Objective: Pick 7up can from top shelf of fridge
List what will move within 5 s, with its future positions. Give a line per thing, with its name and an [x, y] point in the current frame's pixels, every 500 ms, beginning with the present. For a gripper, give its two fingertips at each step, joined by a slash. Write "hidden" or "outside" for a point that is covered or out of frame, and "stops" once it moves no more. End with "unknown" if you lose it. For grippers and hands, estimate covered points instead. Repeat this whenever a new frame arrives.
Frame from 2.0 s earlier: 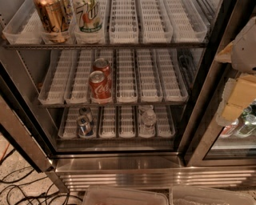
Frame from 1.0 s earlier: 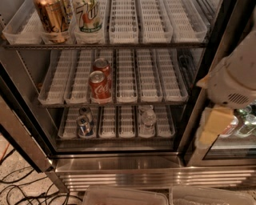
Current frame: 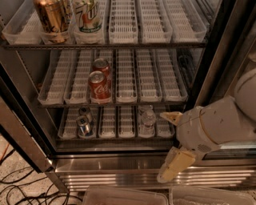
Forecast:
robot gripper: [161, 180]/[160, 115] [147, 182]/[147, 112] [139, 183]/[143, 113] [124, 178]/[141, 113] [112, 170]/[138, 105] [106, 157]/[136, 90] [105, 153]/[137, 85] [100, 140]/[139, 81] [95, 128]/[141, 77] [97, 116]/[144, 75] [96, 113]/[143, 71]

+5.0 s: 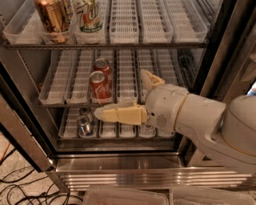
robot gripper: [96, 113]/[143, 71] [89, 100]/[137, 57] [82, 87]/[132, 43] [77, 75]/[129, 30] [78, 66]/[130, 21] [77, 66]/[131, 24] [77, 66]/[131, 27] [69, 63]/[128, 21] [60, 60]/[123, 17] [54, 61]/[120, 21] [49, 61]/[117, 25]

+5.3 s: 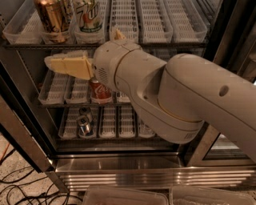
robot gripper: [46, 61]/[114, 28] [55, 54]/[104, 31] [64, 46]/[94, 34] [58, 49]/[98, 32] [55, 50]/[101, 30] [53, 50]/[103, 28] [54, 48]/[105, 26] [58, 45]/[106, 24] [63, 43]/[108, 23] [69, 40]/[110, 22] [70, 36]/[109, 20]

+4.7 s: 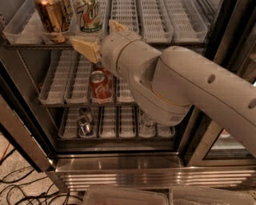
robot gripper: [71, 39]/[111, 21] [70, 35]/[108, 19] [69, 31]/[107, 16] [70, 27]/[107, 14] [70, 26]/[107, 13] [69, 26]/[106, 12] [67, 24]/[104, 10] [61, 22]/[103, 7] [62, 20]/[101, 7] [65, 18]/[100, 7] [70, 16]/[99, 7]

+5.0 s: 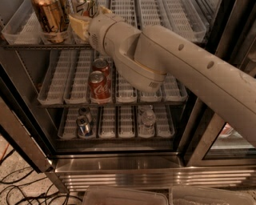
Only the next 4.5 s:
white and green 7up can: [87, 19] [87, 18] [86, 15] [83, 12] [77, 12] [72, 15] [69, 21] [44, 31] [19, 41] [70, 52]
robot gripper: [70, 16]/[99, 7] [69, 14]/[100, 6] [67, 11]/[99, 3] [62, 8]/[98, 0] [54, 7]/[92, 0] [47, 12]/[87, 1] [45, 18]/[82, 4] [23, 39]/[54, 16] [0, 60]/[26, 28] [53, 65]/[76, 39]

